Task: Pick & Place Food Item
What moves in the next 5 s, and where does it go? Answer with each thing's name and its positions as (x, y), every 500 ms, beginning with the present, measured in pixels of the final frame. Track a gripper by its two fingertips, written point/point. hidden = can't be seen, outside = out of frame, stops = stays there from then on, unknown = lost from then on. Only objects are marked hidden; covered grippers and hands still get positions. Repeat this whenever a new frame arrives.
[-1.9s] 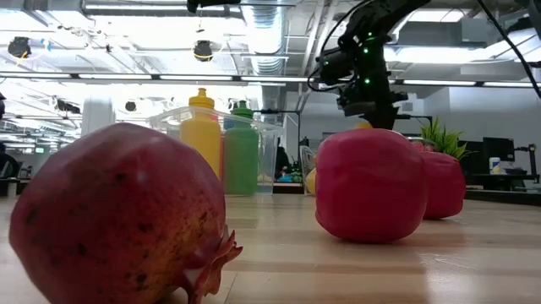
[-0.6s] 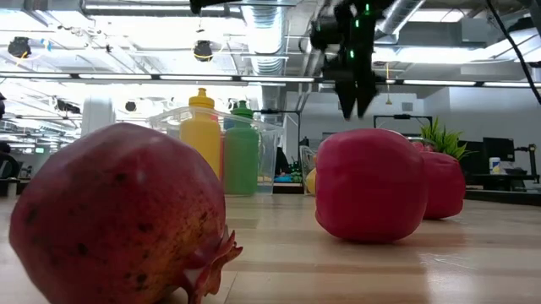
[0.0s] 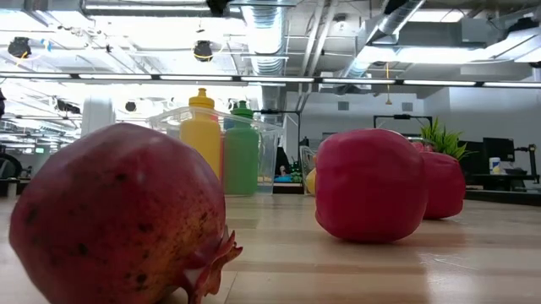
red apple: (371, 186) (371, 186) (371, 186) hidden hidden hidden hidden hidden (319, 54) (354, 111) (345, 136)
robot's left gripper: outside outside (383, 51)/outside (392, 163)/(429, 137) (364, 154)/(395, 121) outside outside outside (331, 61)/(344, 41) (357, 106)/(374, 99) (352, 133)/(368, 130)
robot's right gripper: (373, 3)/(384, 18) outside outside outside outside/(453, 14) outside/(441, 19) outside/(369, 15) outside outside outside outside

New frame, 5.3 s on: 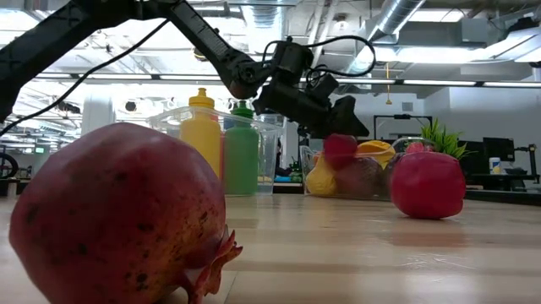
red apple: (428, 186) (428, 186) (428, 186) (428, 186) (428, 186) (467, 183) (480, 177) hidden hidden (388, 131) (389, 139)
robot's left gripper: (350, 132)/(370, 128) (319, 70)/(331, 59) outside outside outside outside outside outside outside outside outside
robot's right gripper: outside outside (369, 9)/(365, 27) (379, 99)/(373, 112) (392, 140)/(386, 149) (445, 214)/(428, 211) (446, 151)/(434, 163) outside outside/(383, 10) (371, 119)/(387, 118) (362, 143)/(382, 141)

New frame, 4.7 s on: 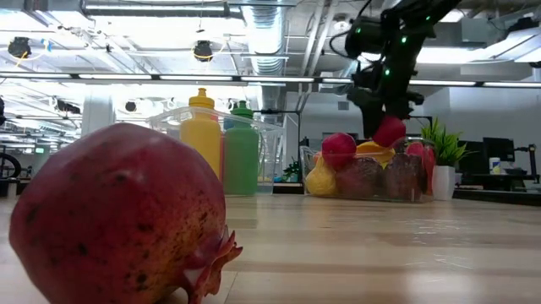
red apple: (388, 131) (390, 145) (391, 153) (391, 153) (391, 153) (391, 153) (391, 153) (391, 153) (391, 153) hidden hidden
dark red pomegranate: (120, 220) (120, 220) (120, 220) (120, 220) (132, 216) (186, 198) (217, 202) (241, 202) (278, 204) (301, 205) (306, 205)
robot's left gripper: outside outside outside (186, 3)/outside (278, 76)/outside (243, 246)/(174, 265) (280, 68)/(278, 29) (255, 60)/outside (267, 221)/(250, 225) (284, 196)/(291, 181) (281, 201)/(286, 192)
robot's right gripper: (366, 137)/(382, 134) (358, 123)/(380, 126) (360, 60)/(382, 81) (356, 25)/(376, 63) (368, 13)/(381, 56) outside/(390, 48) outside/(387, 38) outside/(389, 19) outside/(394, 10) outside/(382, 34) (332, 114)/(306, 158)

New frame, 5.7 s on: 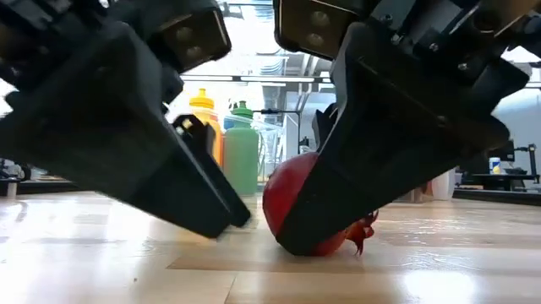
dark red pomegranate: (313, 204) (334, 164) (356, 123) (367, 118) (364, 156) stops
robot's left gripper: (253, 217)/(234, 220) (215, 18)/outside outside outside outside outside outside outside outside outside outside
robot's right gripper: (295, 244)/(291, 235) outside/(300, 26) (328, 40)/(339, 51) (351, 134)/(366, 134) (348, 110)/(366, 111) outside/(390, 8) outside outside outside (445, 40)/(445, 40) (441, 66)/(441, 66)

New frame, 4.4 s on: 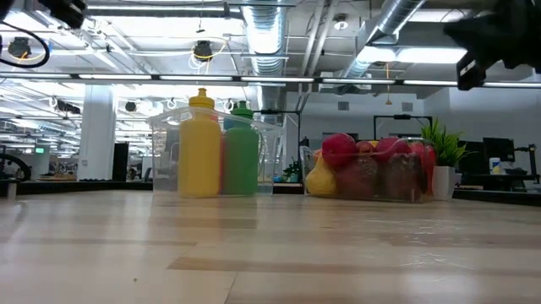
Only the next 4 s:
robot's right gripper: (445, 29)/(445, 29) (441, 66)/(441, 66) stops

